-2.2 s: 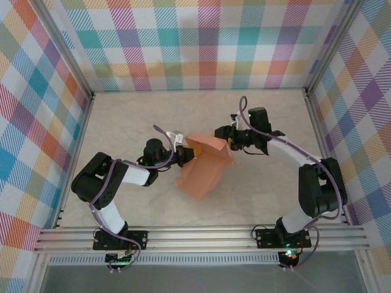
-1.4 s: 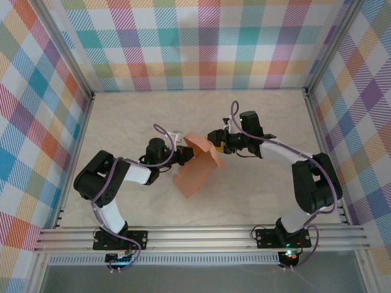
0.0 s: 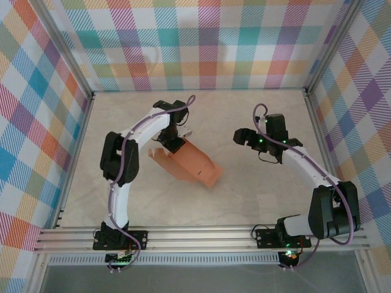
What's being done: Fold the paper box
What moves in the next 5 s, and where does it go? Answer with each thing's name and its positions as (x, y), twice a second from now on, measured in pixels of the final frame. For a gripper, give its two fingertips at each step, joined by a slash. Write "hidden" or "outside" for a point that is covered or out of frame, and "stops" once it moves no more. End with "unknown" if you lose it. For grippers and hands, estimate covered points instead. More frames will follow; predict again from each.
robot's left gripper: (172, 151)/(172, 152) (168, 155)/(169, 156) (169, 150)/(173, 154) (170, 148)/(173, 152) (173, 152)/(173, 152) (172, 149)/(177, 154) (176, 124)/(190, 136) (150, 111)/(173, 121) (99, 158)/(123, 148) (135, 174)/(148, 164) (161, 160)/(169, 153)
robot's right gripper: (235, 136)/(249, 141) (238, 139)/(252, 144) (239, 139)/(253, 144) (238, 139)/(252, 144) (238, 139)/(251, 144) (238, 140)/(251, 145) (238, 139)/(252, 144) (234, 139)/(247, 145) (223, 140)/(237, 147) (218, 142)/(232, 147) (220, 141)/(234, 147)

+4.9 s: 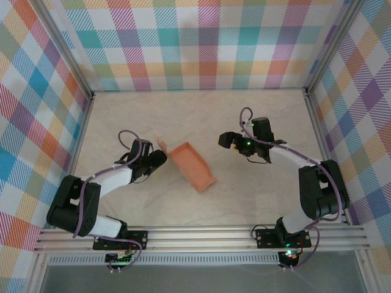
orange paper box: (190, 165) (197, 162) (203, 159) (210, 156) stops
robot's left gripper: (155, 164)/(164, 157) (180, 147)/(188, 141) (189, 147)/(198, 143) (190, 148)/(199, 144) (191, 148)/(200, 144) (192, 148)/(200, 144) (195, 147)/(202, 143) (197, 146)/(204, 143) (196, 145)/(204, 141) (187, 150)/(196, 145) (171, 157)/(187, 156)
robot's right gripper: (219, 141)/(232, 147) (226, 143)/(242, 147) (240, 151)/(248, 155) (236, 149)/(239, 152) (232, 150)/(235, 152) (229, 149)/(232, 151) (228, 148)/(230, 150) (227, 147)/(230, 150) (232, 142)/(240, 145) (224, 142)/(234, 140) (210, 135)/(219, 129)

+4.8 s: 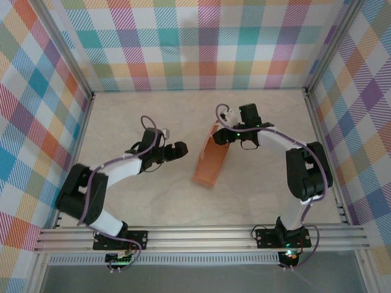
orange paper box: (211, 157) (211, 155) (211, 155) (209, 153) (206, 150) (206, 149) (207, 142) (213, 134) (215, 134) (218, 134) (219, 134)
robot's left gripper: (172, 154)/(186, 150) (179, 161)/(195, 169) (195, 151)/(206, 157) (191, 145)/(199, 147) (187, 144)/(194, 144) (186, 145)/(193, 145) (184, 146)/(195, 145) (170, 146)/(188, 144) (193, 153)/(205, 147) (197, 154)/(208, 147) (200, 155)/(210, 148)
robot's right gripper: (213, 137)/(222, 132) (211, 130)/(221, 125) (213, 132)/(225, 129) (214, 137)/(221, 132) (217, 142)/(222, 137) (221, 141)/(222, 140) (225, 138)/(225, 138) (234, 139)/(235, 139) (239, 144)/(239, 144) stops

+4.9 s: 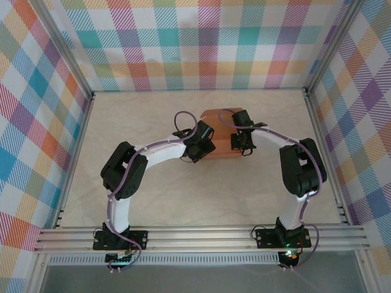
robot's left gripper: (199, 155)/(209, 148) (201, 154)/(211, 147) (204, 154)/(215, 147) (213, 155)/(223, 151) (205, 151)/(219, 151) (192, 145)/(205, 146) (187, 137)/(187, 137) (193, 138)/(193, 138) (196, 142)/(196, 142) (193, 141)/(193, 141) (201, 144)/(201, 144)

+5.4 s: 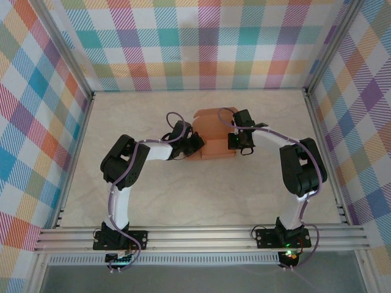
orange paper box: (214, 134) (214, 134) (215, 134) (215, 135) (214, 136) (212, 128) (214, 123) (216, 125) (219, 128) (218, 133) (217, 136)
robot's left gripper: (203, 144)/(203, 144) (195, 143)/(195, 143) (194, 149)/(194, 149) (201, 150)/(201, 150) (164, 140)/(166, 139) (160, 151)/(172, 140) (171, 149)/(182, 139) (181, 145)/(189, 140) (190, 145)/(194, 142) (196, 148)/(199, 146) (198, 153)/(201, 150)

